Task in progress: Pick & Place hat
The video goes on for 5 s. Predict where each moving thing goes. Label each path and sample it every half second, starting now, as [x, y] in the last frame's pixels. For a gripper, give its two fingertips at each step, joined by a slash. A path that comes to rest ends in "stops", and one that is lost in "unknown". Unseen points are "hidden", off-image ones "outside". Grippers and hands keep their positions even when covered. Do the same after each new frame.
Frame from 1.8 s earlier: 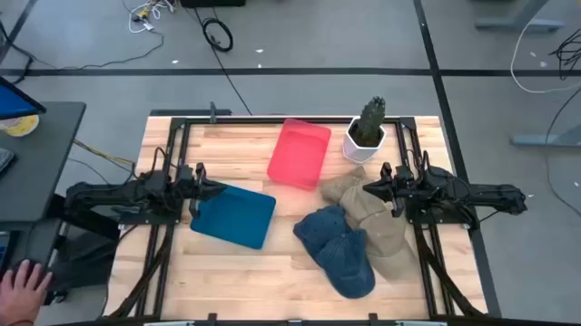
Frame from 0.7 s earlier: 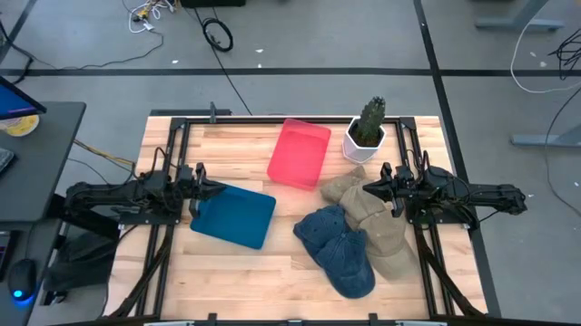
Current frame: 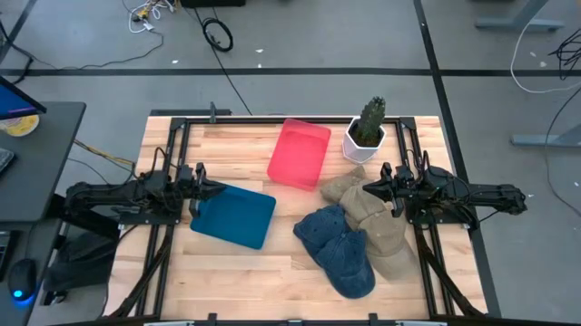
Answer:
robot's left gripper: [227, 187]/[227, 187] [227, 187]/[227, 187] [227, 185]/[227, 186] [223, 179]/[223, 179] [212, 167]/[212, 167] [193, 138]/[193, 138] [221, 130]/[221, 131] [227, 126]/[230, 134] [239, 141]/[242, 150] [256, 154]/[260, 164] [256, 149]/[260, 159]
robot's right gripper: [363, 188]/[363, 187] [363, 188]/[363, 187] [363, 188]/[363, 187] [383, 162]/[383, 161] [406, 147]/[406, 147] [417, 139]/[417, 139] [409, 136]/[409, 131] [385, 143]/[385, 129] [376, 183]/[377, 174] [392, 210]/[397, 204] [397, 243]/[404, 238]

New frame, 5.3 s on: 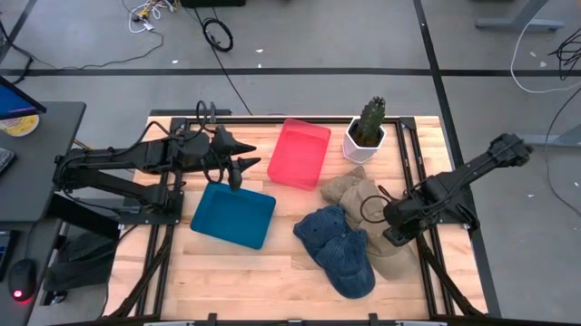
tan baseball cap: [389, 244] [389, 244] [389, 244] [389, 244] [389, 245] [396, 235] [386, 225] [360, 219] [334, 204] [304, 184] [297, 155]
robot's left gripper: [256, 149]/[260, 159] [256, 149]/[260, 159] [255, 145]/[259, 155] [255, 145]/[259, 155] [254, 144]/[259, 153] [253, 139]/[258, 148] [252, 136]/[257, 145] [252, 136]/[257, 145] [250, 138]/[256, 147] [244, 141]/[249, 150] [229, 134]/[234, 144]
robot's right gripper: [401, 246]/[408, 241] [389, 246]/[397, 242] [386, 228]/[393, 224] [380, 238]/[392, 230] [389, 235]/[390, 234] [394, 226]/[394, 226] [396, 214]/[396, 214] [364, 208]/[364, 208] [335, 195]/[335, 195] [310, 172]/[310, 172] [297, 143]/[297, 143]

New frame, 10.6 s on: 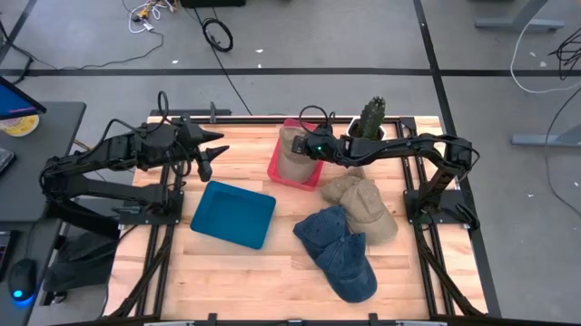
robot's right gripper: [300, 145]/[300, 145] [307, 148]/[307, 148] [309, 148]/[309, 148] [310, 143]/[312, 143] [304, 137]/[310, 139] [325, 162]/[330, 161] [368, 190]/[375, 187] [363, 200]/[376, 190] [363, 208]/[373, 200] [365, 204]/[366, 203] [374, 195]/[374, 195]

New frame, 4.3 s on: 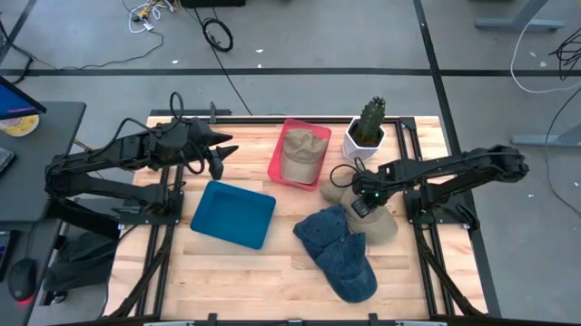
tan baseball cap: [369, 215] [374, 207] [349, 198] [323, 188] [309, 173] [294, 158] [285, 145] [296, 144] [297, 150] [298, 154] [302, 152]
robot's right gripper: [365, 206]/[369, 204] [373, 200]/[373, 200] [375, 189]/[375, 189] [330, 180]/[330, 180] [304, 171]/[304, 171] [292, 148]/[292, 148] [289, 138]/[289, 138] [301, 135]/[301, 135] [300, 146]/[300, 146] [300, 147]/[300, 147] [302, 150]/[302, 150]

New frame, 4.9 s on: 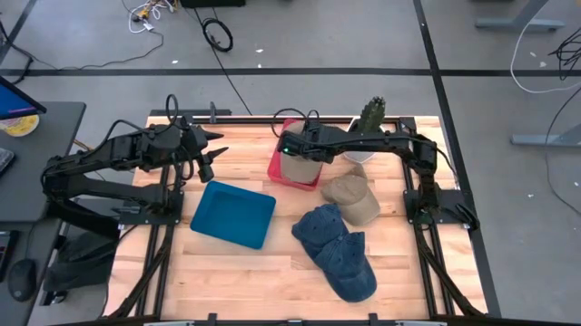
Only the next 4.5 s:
robot's left gripper: [224, 136]/[228, 148] [224, 136]/[228, 148] [224, 136]/[228, 148] [224, 136]/[228, 148] [224, 136]/[228, 148] [224, 136]/[228, 147] [224, 136]/[229, 146] [226, 133]/[231, 142] stops
robot's right gripper: [303, 147]/[303, 147] [304, 153]/[304, 153] [303, 147]/[306, 148] [296, 139]/[310, 141] [317, 157]/[332, 152] [348, 188]/[362, 179] [351, 195]/[362, 187] [349, 196]/[359, 188] [350, 198]/[358, 191] [353, 192]/[353, 191]

